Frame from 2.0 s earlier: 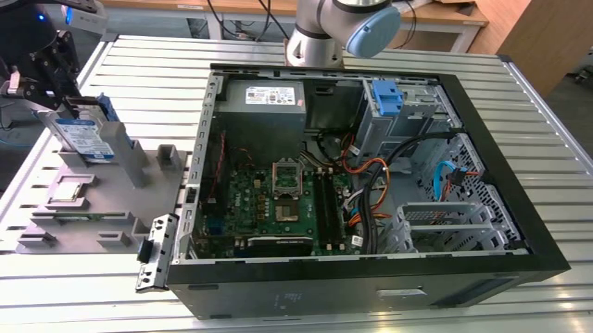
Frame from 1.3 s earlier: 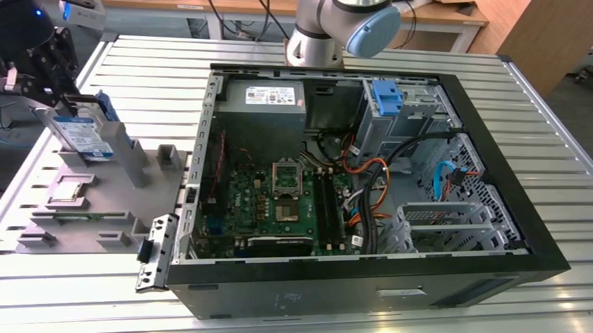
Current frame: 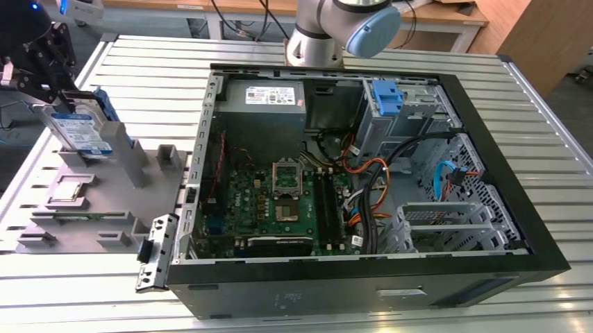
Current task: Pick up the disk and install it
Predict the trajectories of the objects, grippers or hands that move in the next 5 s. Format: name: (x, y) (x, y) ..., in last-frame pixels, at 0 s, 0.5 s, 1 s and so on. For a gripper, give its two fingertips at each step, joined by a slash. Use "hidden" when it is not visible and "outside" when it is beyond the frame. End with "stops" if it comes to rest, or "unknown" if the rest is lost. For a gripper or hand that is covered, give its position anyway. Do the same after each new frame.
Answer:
hard disk in blue caddy: (83, 126) (83, 125) (82, 123) (80, 120) (78, 116) (76, 112) (75, 111) (75, 111) (75, 110) (73, 108) (70, 103)
gripper: (76, 105)/(70, 118) (76, 105)/(70, 118) (74, 102)/(67, 114) (69, 95)/(62, 107) (65, 89)/(58, 101) (65, 89)/(58, 101) (65, 88)/(58, 101) (65, 88)/(58, 101) (65, 88)/(58, 100) (63, 85)/(55, 97) (59, 79)/(51, 91)

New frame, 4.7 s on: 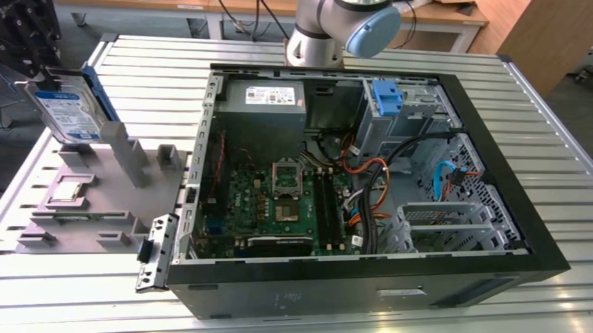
hard disk in blue caddy: (72, 106) (69, 100) (66, 94) (62, 88) (61, 85) (61, 84) (59, 82) (57, 78) (55, 74) (53, 70) (51, 68)
gripper: (61, 82)/(54, 95) (57, 76)/(49, 88) (52, 68)/(44, 81) (48, 61)/(39, 74) (47, 60)/(38, 73) (47, 60)/(38, 72) (44, 57)/(36, 69) (41, 52)/(32, 64) (38, 47)/(29, 59) (35, 42)/(26, 55) (33, 39)/(23, 51)

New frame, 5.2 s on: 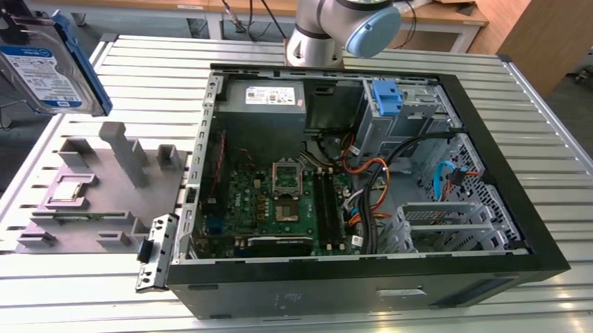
hard disk in blue caddy: (51, 67) (50, 64) (48, 62) (46, 58) (45, 55) (42, 51) (40, 46) (37, 41) (34, 36) (31, 30) (28, 25)
gripper: (33, 39)/(23, 51) (32, 37)/(22, 49) (30, 34)/(20, 46) (27, 30)/(17, 42) (24, 25)/(14, 37) (21, 20)/(10, 32) (17, 14)/(6, 26) (12, 7)/(1, 19) (8, 0)/outside outside outside

